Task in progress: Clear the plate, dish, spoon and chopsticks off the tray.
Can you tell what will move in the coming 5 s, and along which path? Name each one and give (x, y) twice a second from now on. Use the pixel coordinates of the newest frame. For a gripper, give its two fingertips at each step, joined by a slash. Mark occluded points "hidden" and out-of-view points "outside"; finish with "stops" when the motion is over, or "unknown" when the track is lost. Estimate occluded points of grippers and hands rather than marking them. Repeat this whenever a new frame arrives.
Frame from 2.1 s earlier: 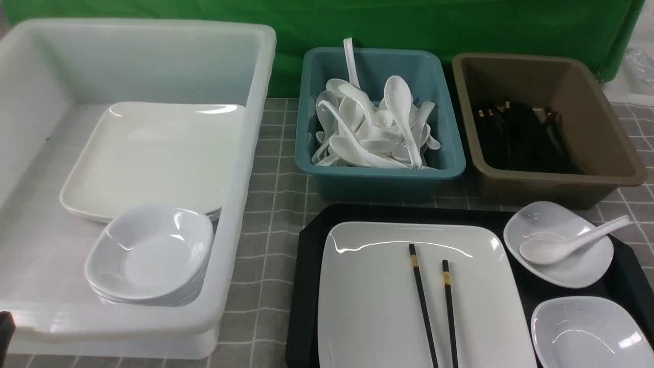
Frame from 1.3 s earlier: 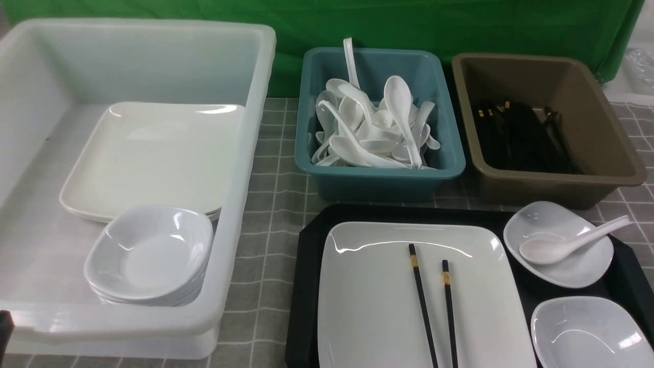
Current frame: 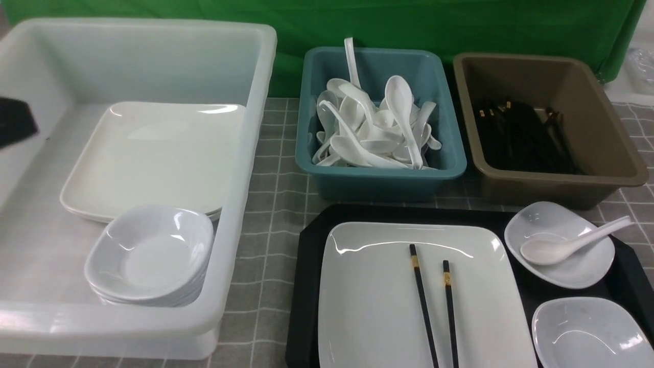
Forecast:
black chopstick: (424, 309) (424, 309) (424, 309) (424, 309) (424, 309) (427, 310) (450, 320) (479, 240) (516, 141) (536, 105) (531, 140)
black chopstick: (451, 317) (451, 317) (451, 317) (451, 317) (451, 317) (451, 317) (456, 324) (483, 245) (519, 145) (539, 108) (535, 141)
robot's left gripper: (24, 120)/(24, 119) (260, 195)/(260, 195) (381, 222)/(381, 222) (216, 188)/(216, 188) (112, 200)/(112, 200) (111, 198)/(111, 198) (112, 198)/(112, 198) (197, 72)/(197, 72) (372, 86)/(372, 86) (434, 136)/(434, 136) (414, 167)/(414, 167)
robot's right gripper: outside outside outside (462, 274)/(508, 265) (408, 289)/(455, 282) (415, 296)/(451, 291) (426, 286)/(438, 283) (451, 80)/(464, 80) outside (525, 49)/(552, 49) (597, 115)/(600, 114)

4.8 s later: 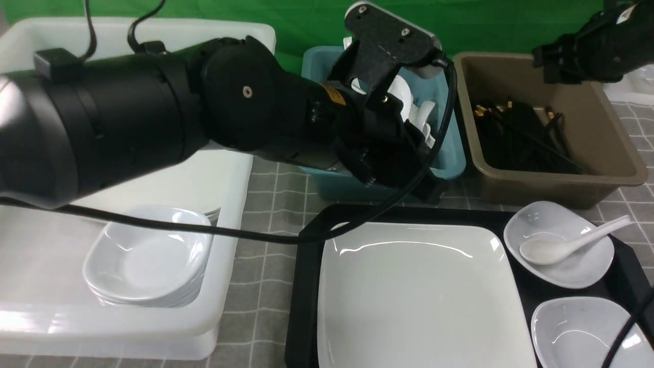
white soup spoon: (568, 243) (568, 243) (568, 243) (592, 253) (617, 262) (629, 227) (561, 159) (473, 82) (432, 121) stops
small white dish: (558, 244) (558, 244) (558, 244) (563, 255) (569, 265) stops
robot's left gripper: (428, 160)/(428, 160) (400, 181)/(400, 181) (399, 181)/(399, 181) (423, 128)/(424, 128) (424, 128)/(425, 128) (424, 135)/(424, 135) (445, 164)/(445, 164) (363, 152)/(363, 152) (351, 158)/(351, 158) (341, 189)/(341, 189) (356, 288)/(356, 288)
robot's right gripper: (548, 76)/(568, 76) (644, 217)/outside (606, 216)/(649, 236) (614, 215)/(628, 222) (621, 206)/(633, 213) (637, 145)/(649, 151) (575, 69)/(587, 75) outside/(503, 1) (430, 44)/(448, 52) (534, 73)/(549, 70) (586, 343)/(616, 325)

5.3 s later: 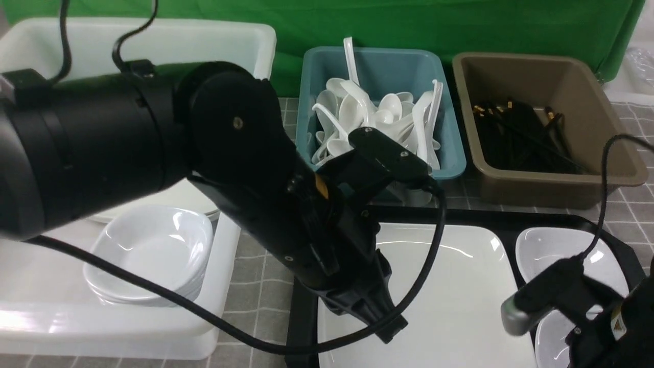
small white dish: (596, 349) (604, 320) (611, 291) (513, 200) (267, 128) (137, 210) (148, 246) stops
small white dish: (571, 269) (571, 269) (571, 269) (571, 269) (571, 269) (571, 269) (571, 269) (571, 269) (571, 269) (579, 272) (550, 205)
robot's left gripper: (383, 307)/(383, 307) (436, 311)/(436, 311) (436, 308)/(436, 308) (343, 152)/(343, 152) (24, 103)/(24, 103) (7, 181)/(8, 181) (38, 175)/(38, 175) (309, 279)/(309, 279) (429, 225)/(429, 225) (427, 227)/(428, 227) (403, 221)/(403, 221)
robot's right gripper: outside outside outside (568, 192)/(574, 189) (202, 118)/(208, 114) (119, 223)/(127, 215) (206, 194)/(220, 176) (528, 170)/(536, 164) (548, 305)/(584, 283) (540, 310)/(559, 299) (554, 236)/(559, 233)

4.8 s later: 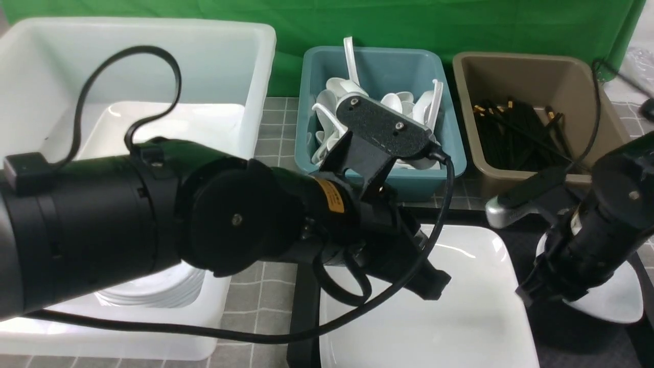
small white dish: (591, 276) (489, 99) (155, 141) (133, 260) (141, 248) stops
large white square plate: (423, 303) (423, 303) (423, 303) (423, 303) (423, 303) (423, 303) (423, 303) (429, 293) (442, 268) (446, 201) (377, 68)
robot's left gripper: (422, 243)/(422, 243) (264, 142)/(264, 142) outside outside (65, 153)/(65, 153) (227, 237)/(228, 238) (226, 235)/(226, 235) (213, 232)/(213, 232) (211, 231)/(211, 231) (199, 228)/(199, 228) (18, 155)/(18, 155)
robot's right gripper: (549, 291)/(558, 285) (491, 96)/(497, 93) (147, 149)/(153, 144) (118, 236)/(140, 210) (328, 85)/(335, 78) (541, 164)/(542, 164) (499, 209)/(516, 214) (467, 245)/(487, 248) (484, 223)/(489, 223) (544, 140)/(548, 139) outside

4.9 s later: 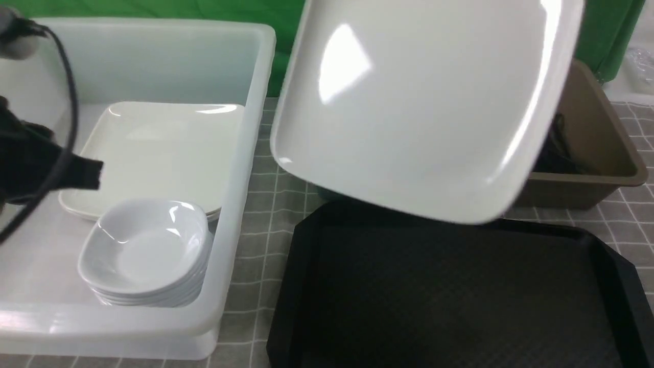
large white square plate: (427, 80) (176, 22) (143, 74) (158, 101) (151, 129) (142, 149) (141, 154) stops
robot's left gripper: (65, 166)/(66, 166) (15, 121)/(15, 121) (20, 120)/(20, 120) (20, 121)/(21, 121) (21, 123)/(22, 123) (15, 126)/(15, 126) (43, 164)/(43, 164) (35, 106)/(35, 106) (37, 129)/(37, 129) (49, 135)/(49, 135) (59, 108)/(59, 108)
robot's right gripper: outside outside outside (225, 36)/(230, 35) (220, 32)/(236, 28) (217, 30)/(228, 26) outside outside outside outside outside

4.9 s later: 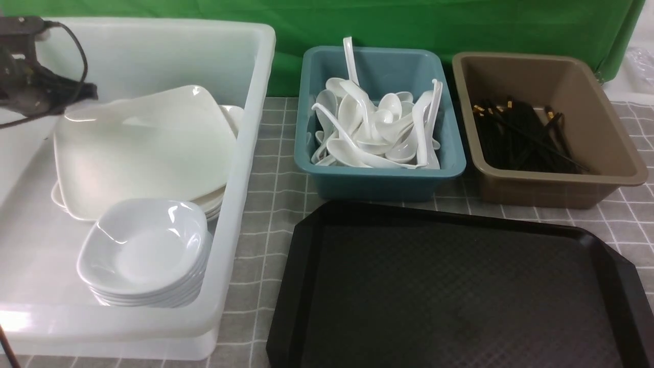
robot's left gripper: (62, 102)/(62, 102) (27, 102)/(27, 102) (65, 115)/(66, 115) (59, 110)/(59, 110) (58, 125)/(61, 125) (40, 135)/(79, 135) (61, 131)/(67, 130) (60, 104)/(62, 105) (65, 102)/(66, 102) (89, 161)/(91, 161) (76, 189)/(77, 189)

